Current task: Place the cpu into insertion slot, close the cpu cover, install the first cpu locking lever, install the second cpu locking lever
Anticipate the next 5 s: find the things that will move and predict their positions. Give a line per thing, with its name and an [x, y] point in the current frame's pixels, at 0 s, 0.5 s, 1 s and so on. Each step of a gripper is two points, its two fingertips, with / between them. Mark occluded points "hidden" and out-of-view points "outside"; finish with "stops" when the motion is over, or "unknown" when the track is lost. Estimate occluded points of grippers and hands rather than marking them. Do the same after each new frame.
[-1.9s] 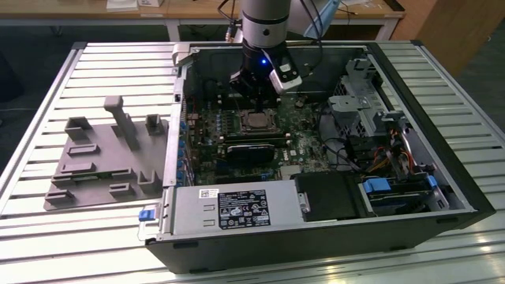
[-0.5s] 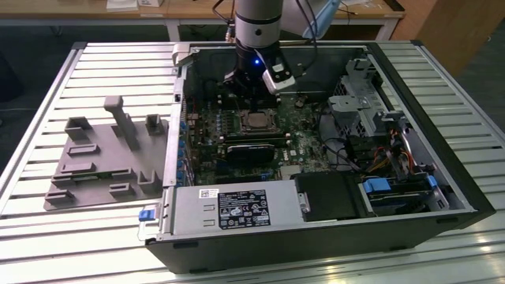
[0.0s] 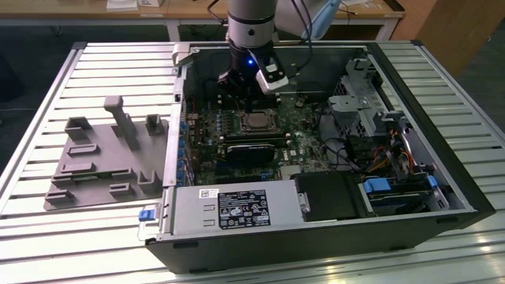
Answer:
gripper: [249, 114]/[249, 114] [244, 114]/[244, 114] [239, 114]/[239, 114] [236, 114]/[236, 114] [233, 114]/[233, 114] [232, 114]/[232, 114] [232, 112]/[232, 112] [232, 111]/[232, 111] [232, 109]/[232, 109] stops

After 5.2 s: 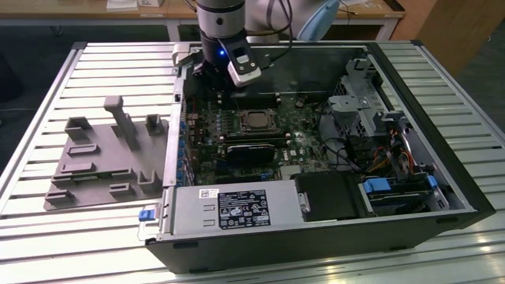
metal cpu locking lever: [236, 103] [236, 103] [236, 103] [236, 103] [236, 103] [236, 103] [237, 102] [238, 102] [240, 101] [242, 101] [247, 102]
gripper: [229, 106]/[229, 106] [228, 103]/[228, 103] [228, 101]/[228, 101] [228, 98]/[228, 98] [228, 97]/[228, 97] [228, 97]/[228, 97] [231, 97]/[231, 97] [234, 97]/[234, 97] [237, 97]/[237, 97] [239, 97]/[239, 97] [241, 97]/[241, 97]

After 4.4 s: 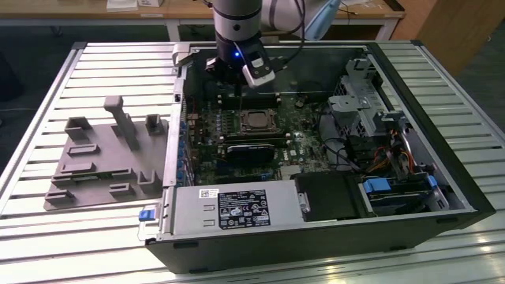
metal cpu locking lever: [241, 101] [246, 102] [250, 103] stops
metal cpu locking lever: [276, 122] [270, 123] [264, 123] [260, 124] stops
gripper: [239, 97]/[239, 97] [241, 97]/[241, 97] [243, 97]/[243, 97] [245, 97]/[245, 97] [247, 98]/[247, 98] [249, 100]/[249, 100] [251, 101]/[251, 101] [253, 101]/[253, 101] [256, 100]/[256, 100] stops

